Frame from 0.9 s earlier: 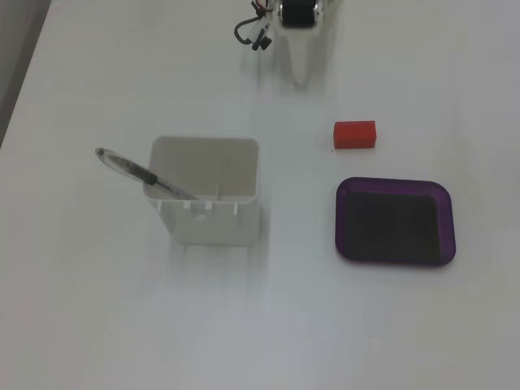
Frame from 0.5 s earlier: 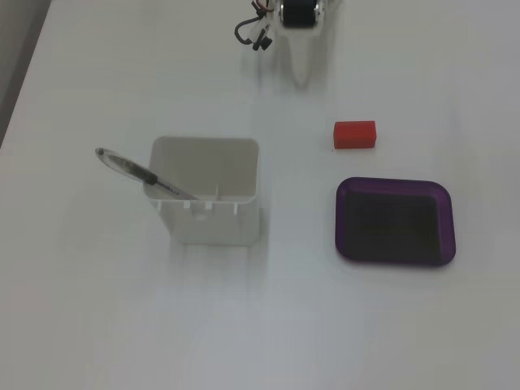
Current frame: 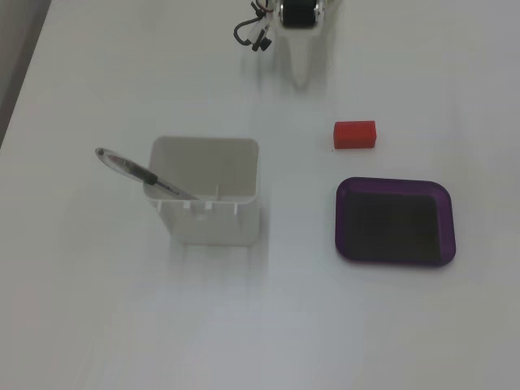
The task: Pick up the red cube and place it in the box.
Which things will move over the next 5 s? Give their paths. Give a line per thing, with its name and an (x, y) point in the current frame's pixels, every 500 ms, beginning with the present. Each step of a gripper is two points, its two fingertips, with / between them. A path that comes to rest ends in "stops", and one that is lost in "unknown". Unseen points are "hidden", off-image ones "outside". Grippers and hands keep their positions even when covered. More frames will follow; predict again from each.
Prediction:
red cube: (354, 135) (354, 135) (354, 135) (354, 135) (354, 135) (353, 129) (391, 108) (427, 140) (405, 189) (378, 204) (377, 203)
gripper: (297, 73)/(297, 73) (298, 65)/(298, 67) (320, 69)/(315, 89) (349, 94)/(345, 119) (347, 117)/(343, 142) (347, 126)/(346, 132) (380, 107)/(380, 113) (422, 144)/(424, 150) (378, 197)/(378, 203) (374, 197)/(374, 204) (373, 194)/(372, 201)

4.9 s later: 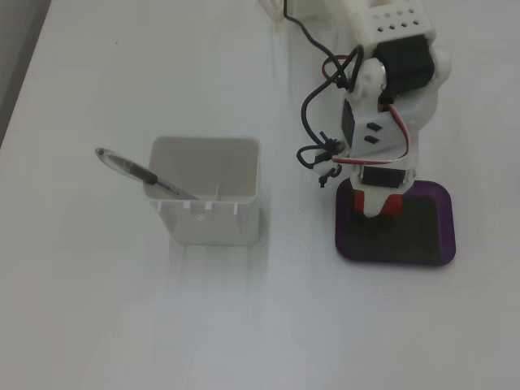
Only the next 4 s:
gripper: (373, 194)/(372, 201) (372, 193)/(371, 212) (382, 150)/(382, 172) (370, 21)/(372, 34) (321, 34)/(319, 41) (276, 68)/(271, 73) (279, 76)/(273, 84) (292, 76)/(292, 77) (292, 76)/(292, 76)

